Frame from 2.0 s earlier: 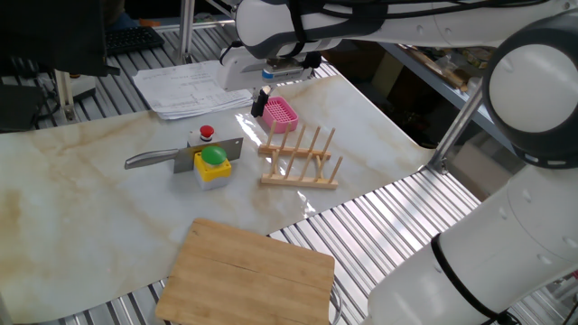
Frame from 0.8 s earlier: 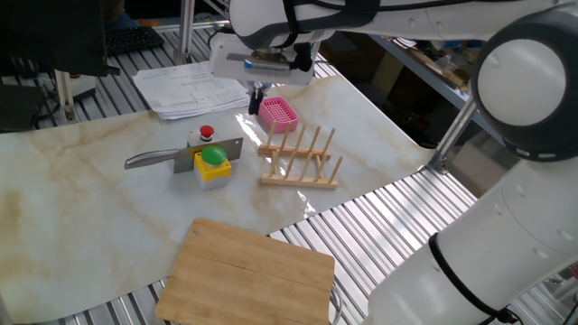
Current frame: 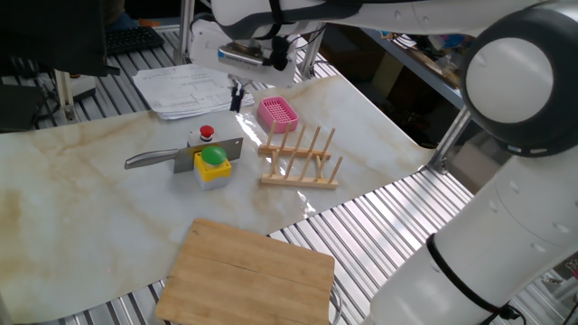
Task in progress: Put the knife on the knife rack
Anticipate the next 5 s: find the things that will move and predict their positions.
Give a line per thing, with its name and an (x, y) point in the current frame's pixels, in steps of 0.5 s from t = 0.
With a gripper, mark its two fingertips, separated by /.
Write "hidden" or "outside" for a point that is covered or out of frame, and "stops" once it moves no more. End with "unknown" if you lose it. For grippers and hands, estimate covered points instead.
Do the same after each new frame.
gripper: (235, 110)/(235, 110) (229, 111)/(229, 111) (224, 113)/(224, 113) (222, 114)/(222, 114) (220, 113)/(220, 113) (219, 113)/(219, 113) (217, 113)/(217, 113) (212, 116)/(212, 116) (200, 122)/(200, 122) (197, 125)/(197, 125) (188, 130)/(188, 130)

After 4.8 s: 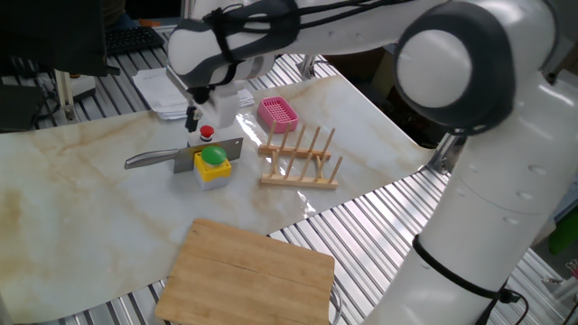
gripper: (190, 130)/(190, 130) (188, 131)/(188, 131) (184, 136)/(184, 136) (183, 139)/(183, 139) (182, 140)/(182, 140) (182, 141)/(182, 141) (181, 142)/(181, 142) (181, 142)/(181, 142) (181, 142)/(181, 142) (181, 142)/(181, 142) (190, 155)/(174, 132)

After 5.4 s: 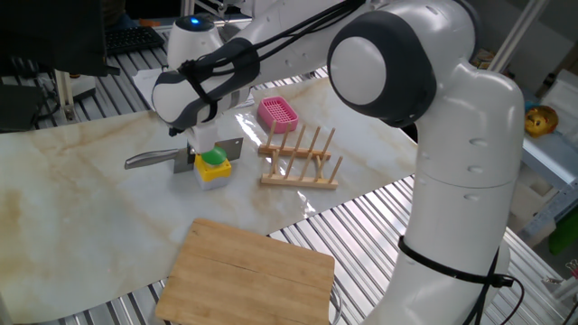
gripper: (190, 160)/(174, 137) (190, 163)/(174, 140) (191, 167)/(175, 144) (191, 169)/(175, 146) (192, 171)/(175, 148) (192, 171)/(176, 148) (192, 171)/(176, 148) (192, 171)/(176, 148) (184, 160)/(184, 160) stops

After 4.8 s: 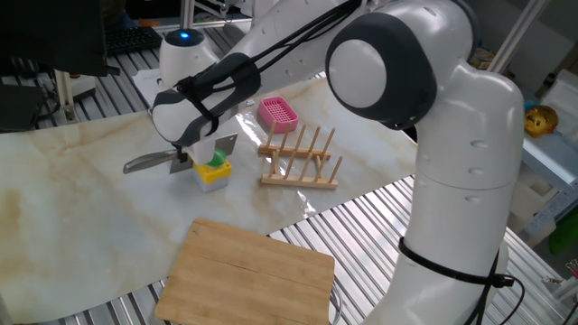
steel cleaver knife: (185, 155) (185, 152) (189, 138) (192, 132) (196, 129) (210, 118) (219, 112) (227, 111) (233, 110) stops
gripper: (182, 159)/(182, 159) (183, 155)/(183, 155) (187, 144)/(187, 144) (192, 137)/(192, 137) (198, 131)/(198, 131) (208, 122)/(208, 122) (220, 115)/(219, 115) (229, 111)/(229, 111) (236, 109)/(236, 109) stops

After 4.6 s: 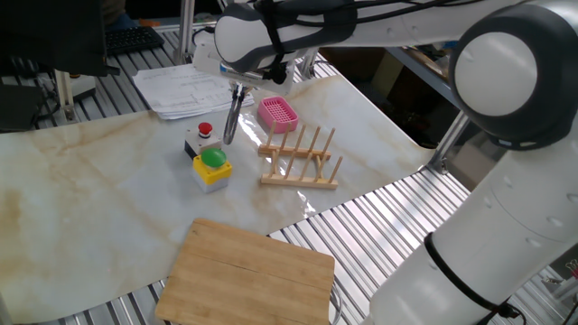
steel cleaver knife: (235, 111) (234, 111) (236, 110) (243, 109) (256, 108) (270, 109) (279, 115) (284, 121) (287, 124) (286, 129) (286, 134)
gripper: (236, 109)/(236, 109) (236, 110)/(236, 110) (237, 109)/(237, 109) (242, 108)/(241, 108) (253, 107)/(252, 107) (267, 108)/(267, 107) (277, 113)/(277, 113) (281, 118)/(281, 118) (285, 122)/(284, 122) (284, 125)/(283, 125) (282, 130)/(282, 130)

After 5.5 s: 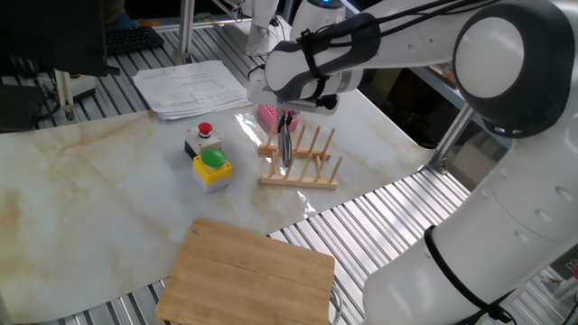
steel cleaver knife: (285, 135) (284, 135) (286, 132) (290, 137) (290, 142) (287, 146) (285, 151) (284, 158) (285, 165) stops
gripper: (282, 131)/(281, 131) (282, 133)/(282, 133) (285, 132)/(284, 132) (287, 136)/(286, 136) (288, 140)/(288, 140) (284, 143)/(284, 143) (283, 144)/(283, 144) (281, 151)/(281, 151) (282, 159)/(282, 158) stops

